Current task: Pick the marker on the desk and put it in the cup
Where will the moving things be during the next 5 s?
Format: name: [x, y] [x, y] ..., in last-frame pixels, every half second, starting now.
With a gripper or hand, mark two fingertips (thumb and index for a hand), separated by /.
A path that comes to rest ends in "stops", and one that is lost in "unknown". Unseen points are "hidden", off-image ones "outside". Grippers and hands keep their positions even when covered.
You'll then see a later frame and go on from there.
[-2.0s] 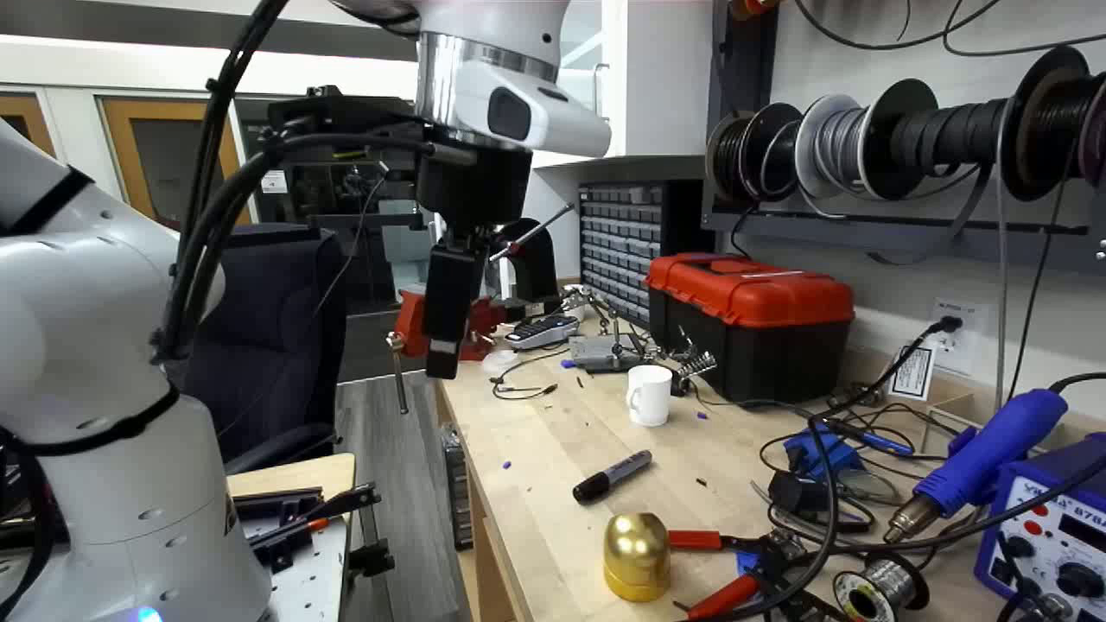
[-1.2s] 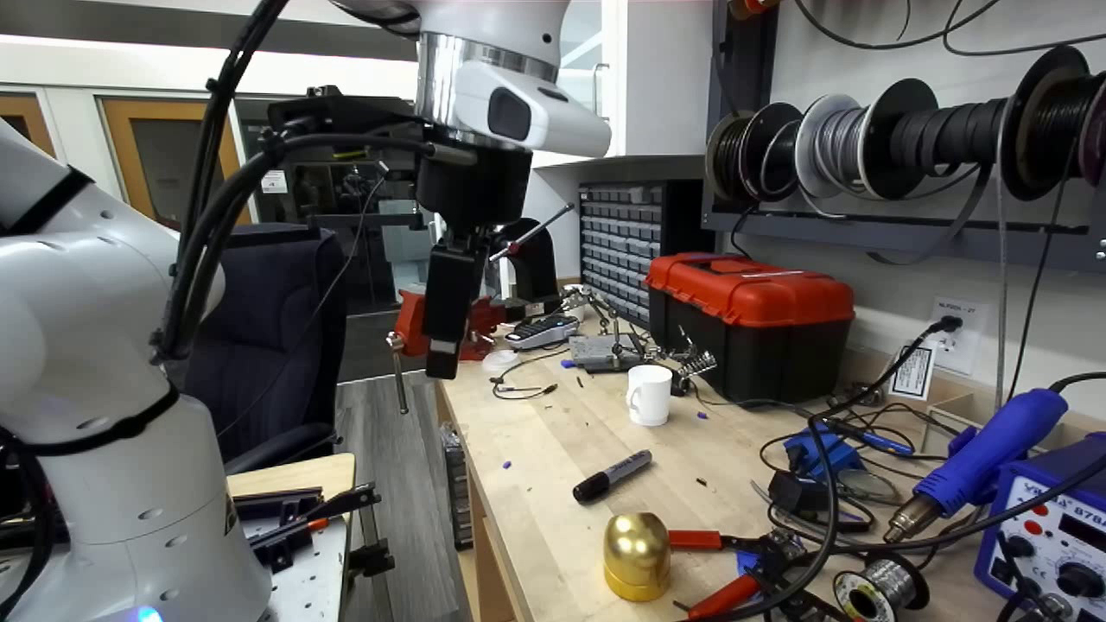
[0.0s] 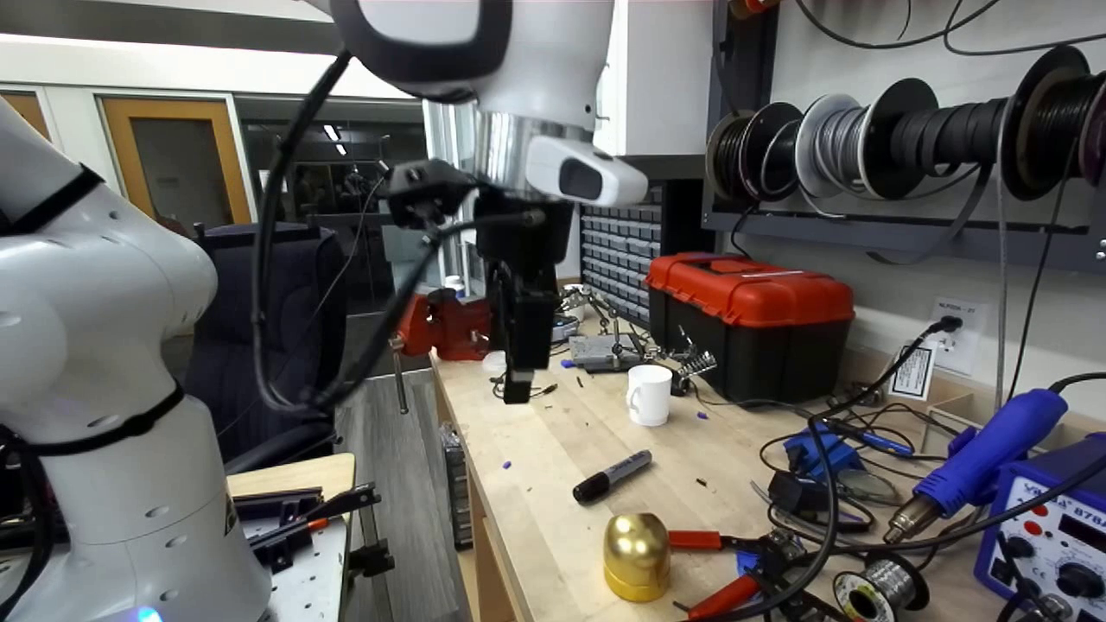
gripper: [511, 399]/[496, 352] [565, 433]/[518, 397] [583, 413]/[524, 388] [610, 393]/[545, 376] [622, 390]/[558, 374] [616, 396]/[560, 375] [612, 396]/[560, 374] [608, 411]/[557, 388] [611, 426]/[561, 402] [617, 435]/[565, 412] [617, 446]/[565, 423]

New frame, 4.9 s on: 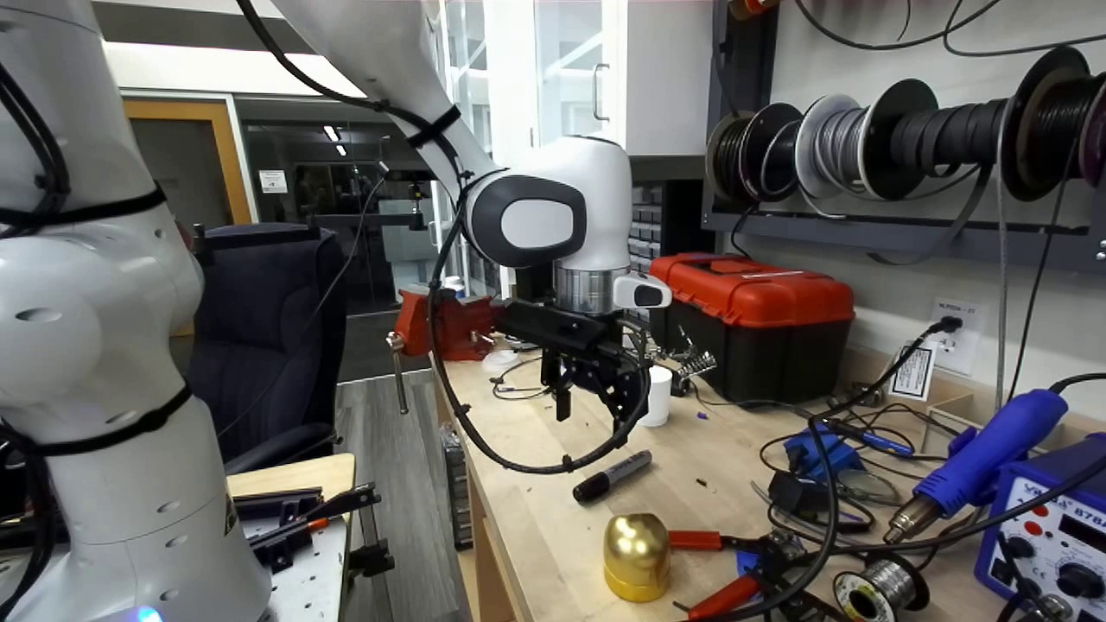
black and grey marker: [612, 475] [612, 475] [612, 475] [612, 475] [612, 475] [609, 474] [617, 468] [630, 459] [644, 431] [649, 400] [642, 370]
gripper: [618, 443]/[565, 419] [615, 457]/[563, 433] [611, 467]/[560, 443] [608, 479]/[557, 454] [604, 491]/[556, 465] [600, 495]/[575, 482] [608, 490]/[592, 481] [622, 480]/[605, 470] [639, 450]/[621, 442] [642, 419]/[624, 411] [639, 378]/[621, 370]

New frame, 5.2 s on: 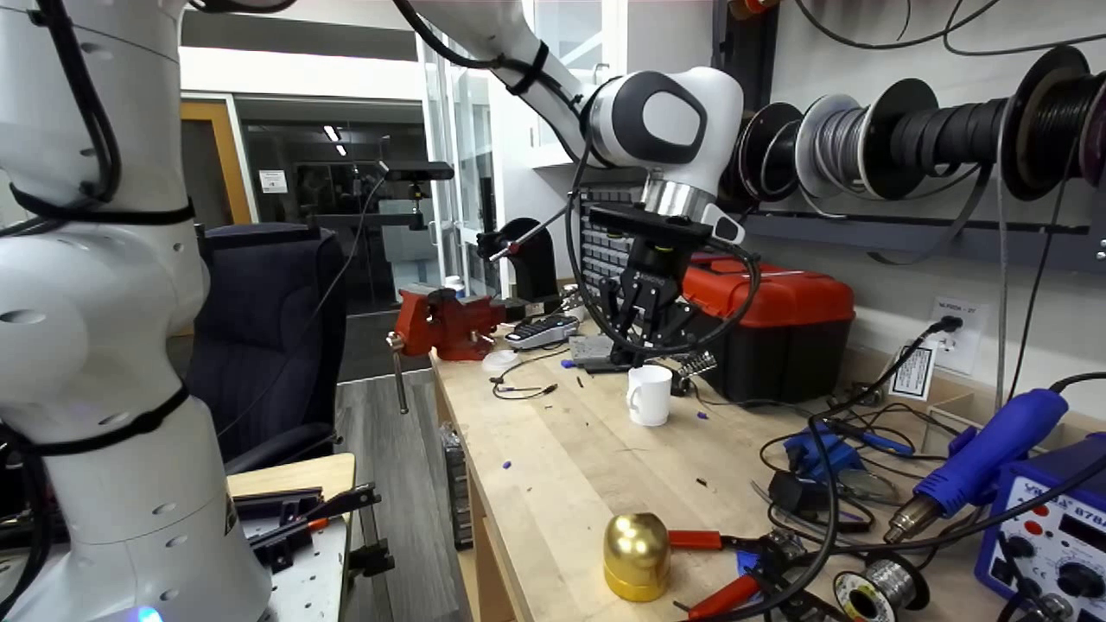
black and grey marker: [639, 358] [635, 354] [641, 346] [649, 338] [652, 333] [653, 334] [653, 336] [651, 343] [648, 355] [647, 359] [645, 363]
human hand: outside outside [19, 63]/[56, 77] [29, 56]/[70, 71] [36, 58]/[76, 76] [46, 66]/[85, 85] [55, 70]/[95, 90] [65, 75]/[104, 94] [68, 80]/[108, 99] [75, 85]/[115, 104] [80, 86]/[118, 104]
gripper: [636, 368]/[618, 360] [632, 366]/[615, 358] [650, 355]/[633, 348] [654, 345]/[636, 339] [659, 337]/[641, 331] [658, 339]/[640, 333] [654, 344]/[636, 338] [655, 348]/[637, 341] [658, 355]/[641, 349] [659, 359]/[641, 352] [657, 365]/[640, 358]

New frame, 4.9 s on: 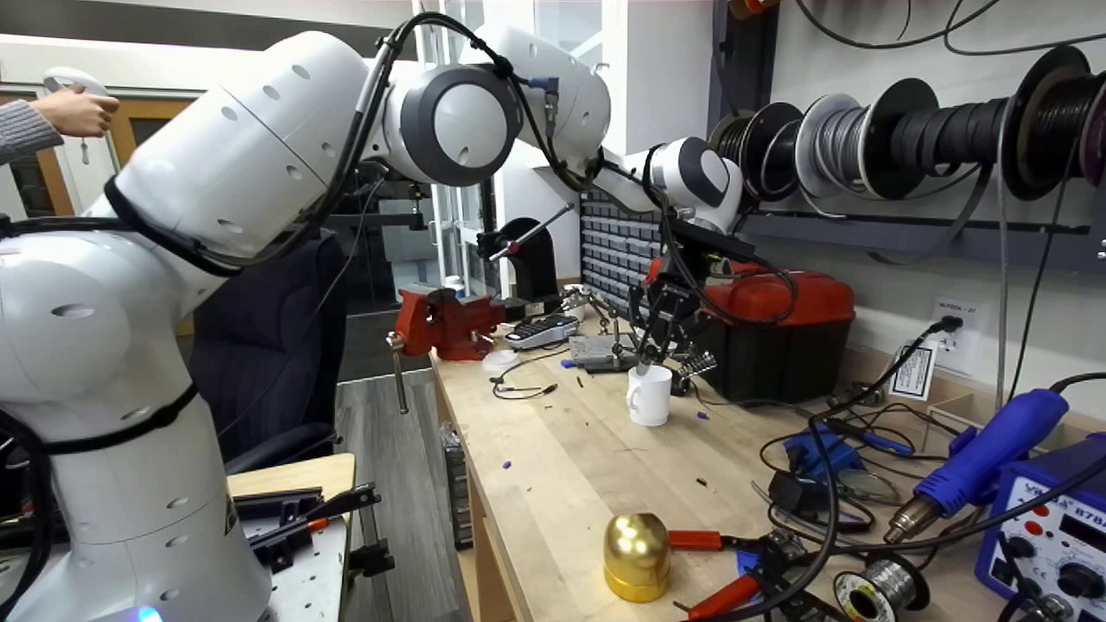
human hand: [80, 86]/[117, 104] [84, 86]/[122, 104] [89, 86]/[127, 104] [92, 84]/[128, 102] [92, 81]/[128, 98] [92, 76]/[128, 95] [94, 73]/[128, 92] [97, 79]/[132, 97] [96, 80]/[134, 98] [68, 62]/[116, 84] [43, 47]/[100, 71]
gripper: [657, 364]/[640, 358] [657, 363]/[640, 356] [657, 364]/[641, 358] [660, 362]/[643, 356] [672, 359]/[655, 353] [672, 352]/[655, 347] [665, 343]/[648, 337] [655, 342]/[639, 336] [649, 347]/[633, 342] [658, 346]/[622, 333] [672, 332]/[622, 316]

